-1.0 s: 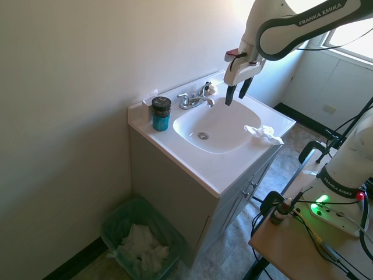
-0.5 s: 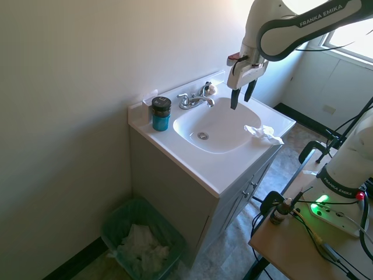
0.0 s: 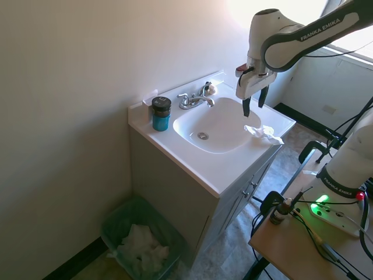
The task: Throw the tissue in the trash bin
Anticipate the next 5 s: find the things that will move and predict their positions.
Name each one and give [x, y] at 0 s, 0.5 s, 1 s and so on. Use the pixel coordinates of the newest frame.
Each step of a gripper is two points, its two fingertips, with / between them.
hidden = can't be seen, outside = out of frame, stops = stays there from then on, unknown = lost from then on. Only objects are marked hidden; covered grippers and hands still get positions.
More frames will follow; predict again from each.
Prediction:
crumpled white tissue: [264, 134] [264, 134] [266, 135] [268, 135] [269, 136] [268, 136] [245, 140] [221, 144] [194, 155] [168, 177] [160, 187]
gripper: [260, 106]/[247, 115] [261, 121]/[248, 130] [265, 125]/[252, 134] [266, 125]/[253, 133] [262, 129]/[255, 133] [257, 131]/[256, 131] [251, 121]/[251, 121] [221, 115]/[221, 115] [182, 145]/[182, 145] [157, 166]/[157, 166] [150, 176]/[150, 176]

